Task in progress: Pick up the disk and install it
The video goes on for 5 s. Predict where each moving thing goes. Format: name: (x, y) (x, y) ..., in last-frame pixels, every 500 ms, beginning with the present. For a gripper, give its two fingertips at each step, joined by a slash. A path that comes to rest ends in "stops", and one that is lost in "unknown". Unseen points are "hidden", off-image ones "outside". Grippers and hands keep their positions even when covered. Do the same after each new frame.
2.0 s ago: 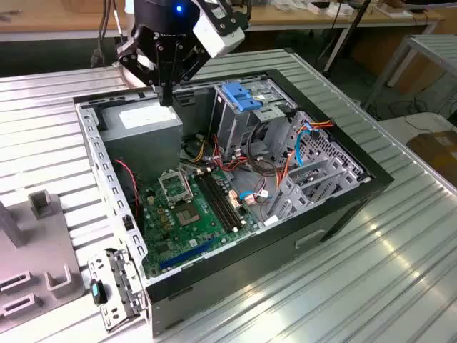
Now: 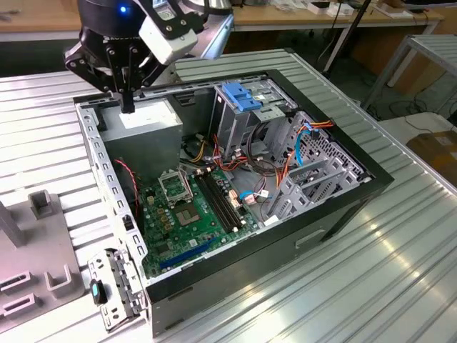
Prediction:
gripper: (131, 110)/(131, 110) (123, 112)/(123, 112) (112, 114)/(111, 114) (102, 116)/(101, 116) (92, 118)/(92, 118) (84, 119)/(83, 119) (69, 122)/(69, 122) (61, 123)/(60, 123) (52, 124)/(51, 124) (42, 124)/(42, 124) (32, 125)/(32, 125)

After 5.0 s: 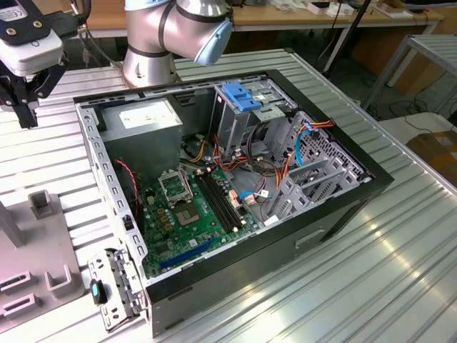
gripper: (32, 125)/(32, 125) (25, 126)/(25, 126) (14, 124)/(13, 124) (5, 123)/(5, 123) outside outside outside outside outside outside outside

